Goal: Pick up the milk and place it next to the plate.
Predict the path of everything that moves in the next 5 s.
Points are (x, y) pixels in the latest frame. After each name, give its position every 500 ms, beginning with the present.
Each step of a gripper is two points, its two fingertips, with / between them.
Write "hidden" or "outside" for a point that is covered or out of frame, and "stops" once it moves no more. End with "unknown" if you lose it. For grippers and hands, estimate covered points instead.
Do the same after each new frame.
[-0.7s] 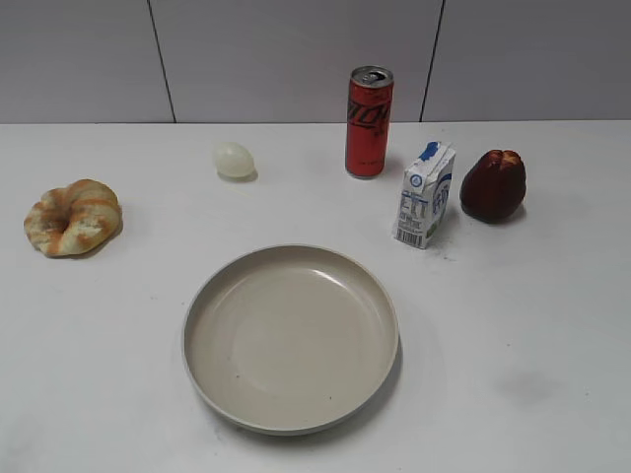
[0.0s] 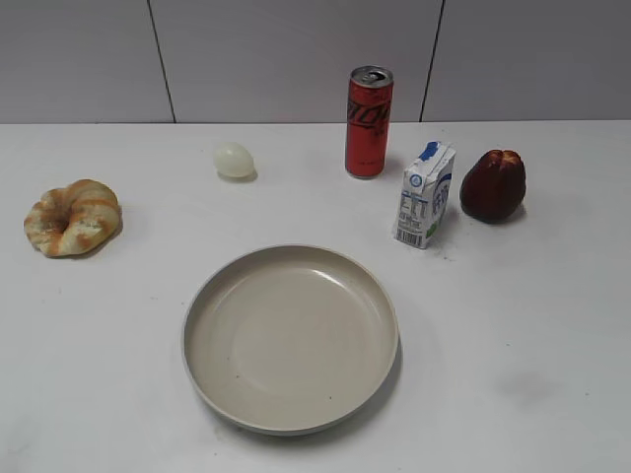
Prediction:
white and blue milk carton: (425, 194) (425, 194) (425, 194) (425, 194) (425, 194) (425, 194) (422, 194) (409, 187) (332, 125) (256, 63) (175, 157)
robot's left gripper: outside outside (195, 41)/(256, 56) (384, 100)/(441, 121) (414, 133)/(468, 154) (407, 184)/(451, 204) (418, 180)/(443, 192) (417, 181)/(438, 192) (404, 142)/(426, 155) (293, 44)/(317, 57) (112, 96)/(141, 107)

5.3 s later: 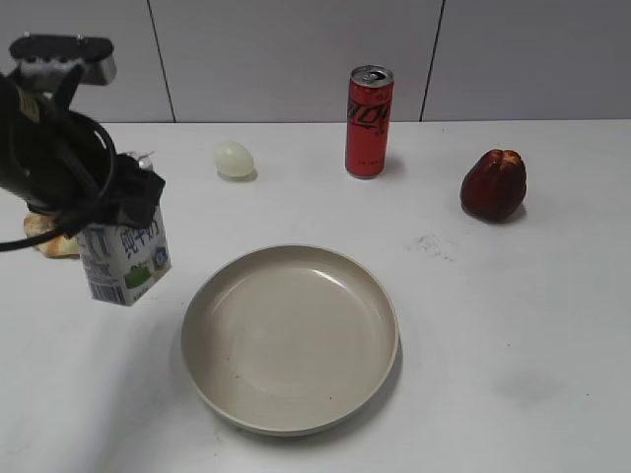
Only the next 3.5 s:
white and blue milk carton: (122, 231) (144, 275) (149, 279) (155, 283) stops
robot's left gripper: (116, 207)/(145, 213) (135, 265)/(163, 268) (147, 262)/(175, 264) (131, 249)/(188, 256) outside/(63, 140) outside stops

